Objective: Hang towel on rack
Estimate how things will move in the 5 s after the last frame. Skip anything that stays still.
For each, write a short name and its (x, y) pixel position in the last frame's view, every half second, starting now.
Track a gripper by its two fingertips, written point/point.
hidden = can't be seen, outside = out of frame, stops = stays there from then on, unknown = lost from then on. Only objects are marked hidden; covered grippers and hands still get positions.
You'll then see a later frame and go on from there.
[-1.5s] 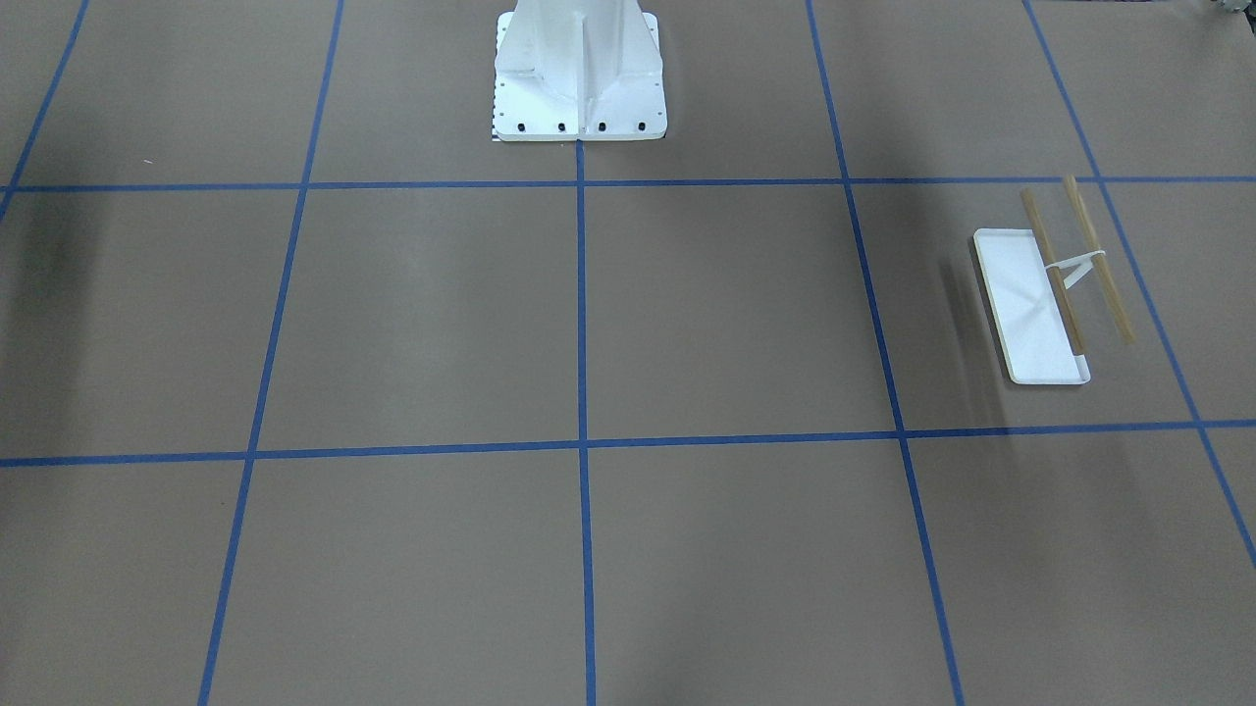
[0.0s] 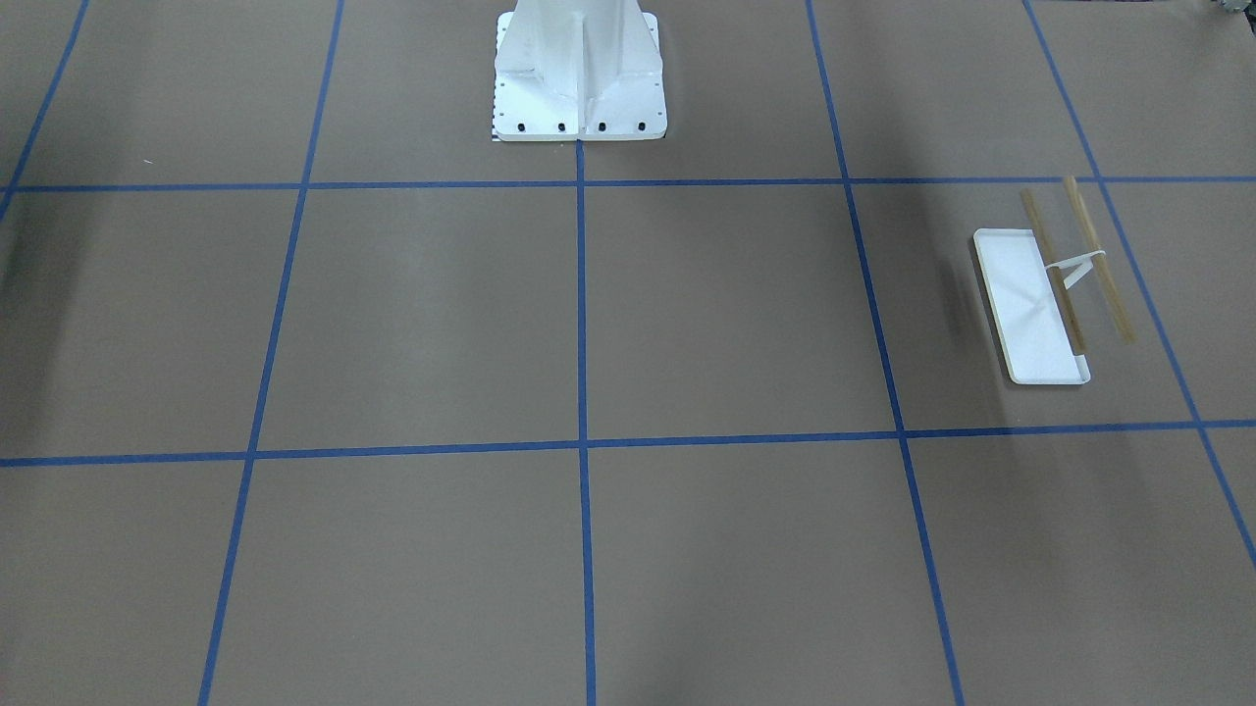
blue towel: hidden hidden hidden hidden hidden hidden hidden hidden hidden (112, 388) (303, 324)
robot's left gripper: outside/(1241, 267) outside/(1241, 267) outside/(1241, 266) outside/(1241, 266) outside/(1242, 265) outside/(1241, 265) outside/(1242, 268) outside/(1231, 279) (1200, 319)/(1162, 318) (1079, 343)/(1039, 344) (977, 362)/(948, 366)
robot's right gripper: outside outside outside outside outside outside outside outside outside (112, 340)/(108, 343) (318, 281)/(314, 283)

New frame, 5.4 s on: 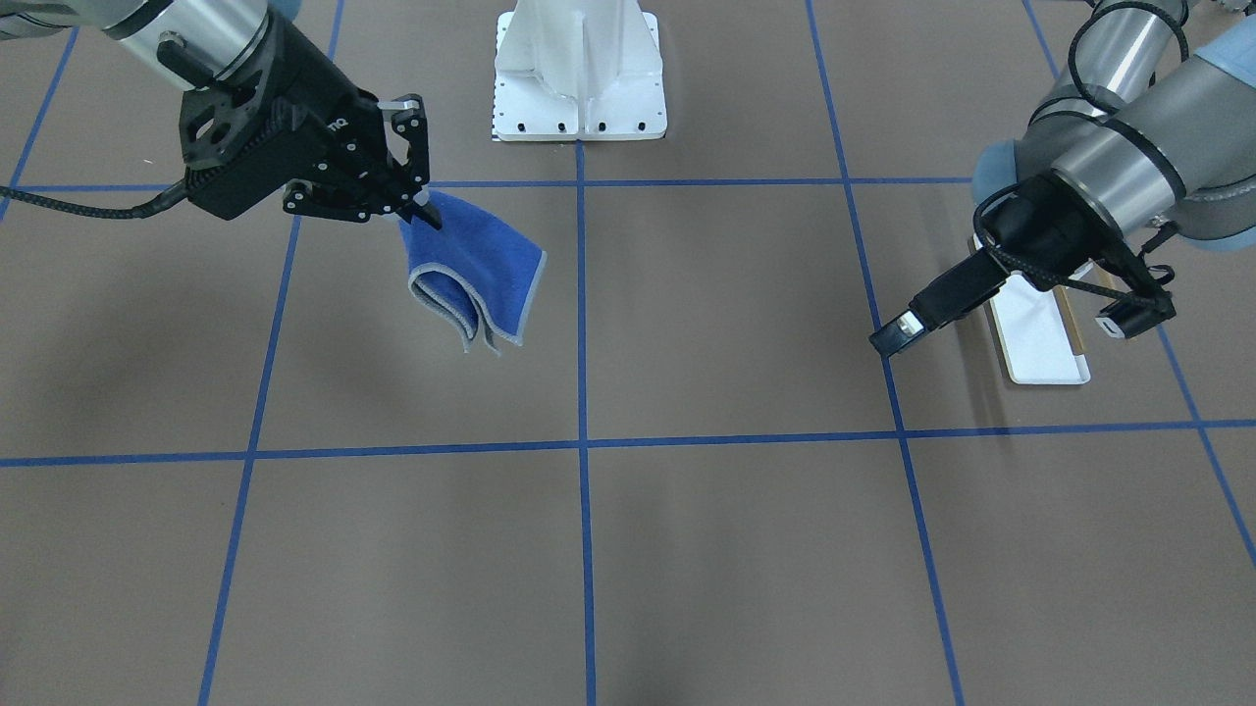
blue towel: (473, 267) (531, 233) (589, 200) (614, 187) (629, 180) (641, 174) stops
robot's left gripper: (879, 349)/(865, 349) (804, 321)/(816, 311) (727, 290)/(743, 276) (683, 258)/(695, 239) (669, 234)/(681, 212) (656, 219)/(674, 194) (653, 212)/(671, 187) (650, 208)/(665, 189) (653, 210)/(666, 194) (660, 200)/(661, 200) (683, 215)/(683, 214)
robot's right gripper: (437, 226)/(433, 228) (497, 187)/(494, 190) (556, 152)/(553, 155) (586, 140)/(583, 144) (600, 130)/(597, 133) (605, 128)/(602, 131) (610, 127)/(607, 131) (613, 124)/(610, 127) (611, 116)/(608, 120) (610, 117)/(607, 120) (597, 127)/(593, 131)

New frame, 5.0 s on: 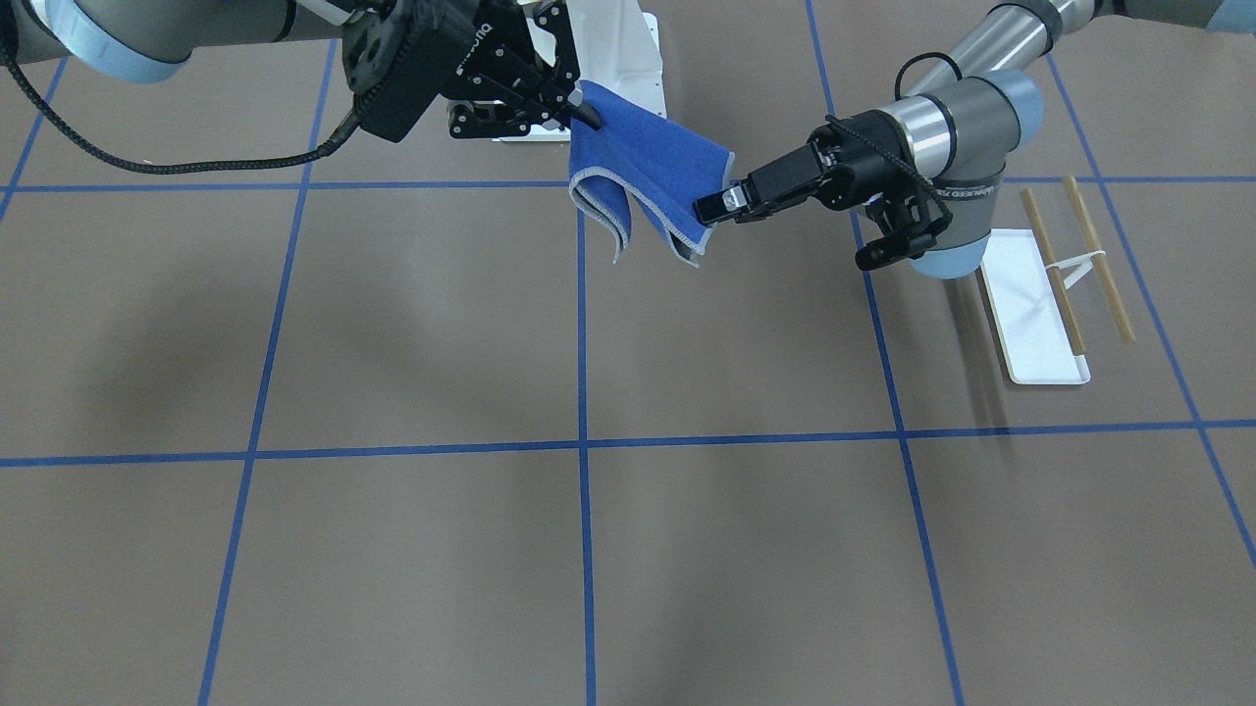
blue towel: (648, 169) (776, 214) (905, 259) (1033, 305) (1037, 262) (1037, 246) (1041, 257) (1044, 257) (1086, 252) (1101, 256) (1102, 261)
robot's left gripper: (686, 217)/(686, 216) (801, 271)/(801, 270) (978, 271)/(978, 270) (1085, 269)/(1085, 268) (1082, 237)/(1082, 236) (1065, 230)/(1065, 230) (1076, 248)/(1076, 248) (1092, 250)/(1092, 250) (1166, 247)/(1166, 248) (1185, 259)/(1186, 259) (1187, 258)/(1189, 262)
robot's right gripper: (595, 128)/(592, 132) (570, 130)/(520, 179) (500, 157)/(429, 219) (392, 213)/(322, 262) (342, 244)/(275, 282) (312, 269)/(245, 299) (265, 295)/(202, 310) (218, 313)/(155, 320) (211, 311)/(148, 319) (205, 310)/(142, 319) (197, 312)/(135, 320)

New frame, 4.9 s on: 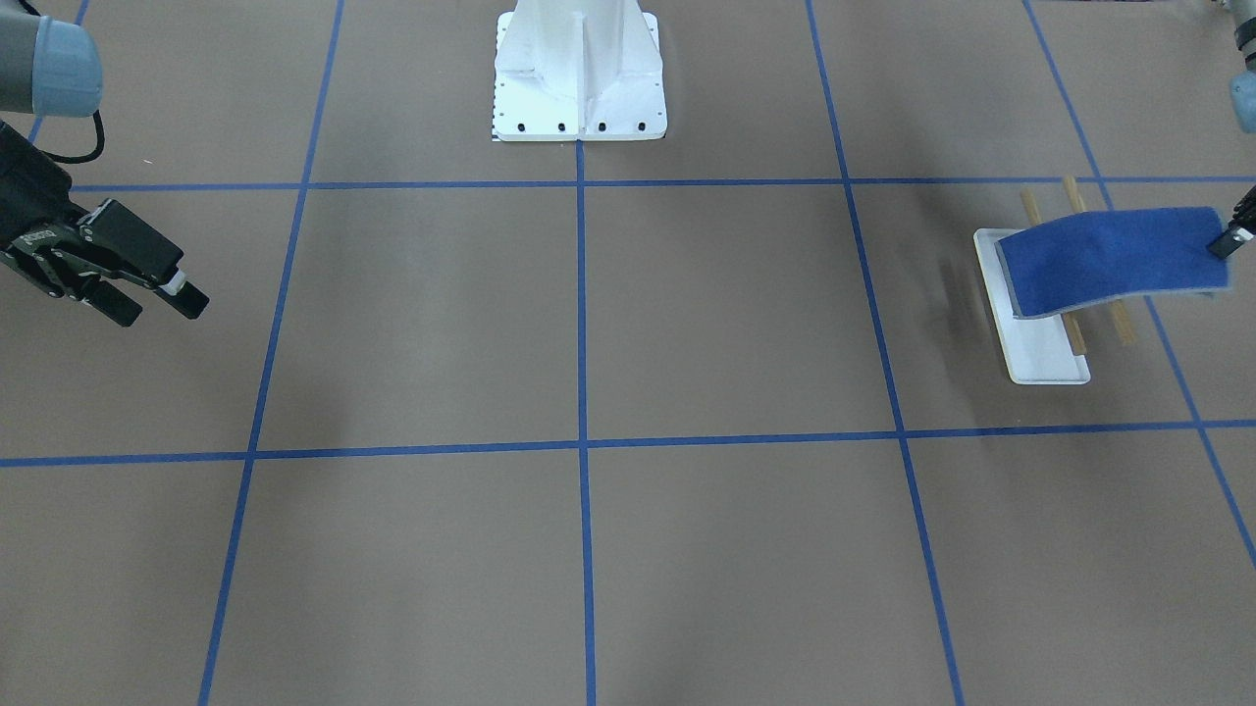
blue towel: (1113, 259) (1067, 266) stops
robot's left gripper: (1188, 260)/(1188, 262) (1209, 256)/(1214, 266) outside outside outside outside outside/(1246, 205) outside/(1236, 203) outside/(1239, 205) outside outside
robot's right gripper: (200, 311)/(137, 319) (175, 323)/(114, 328) (71, 341)/(1, 345) outside outside outside outside outside outside outside outside

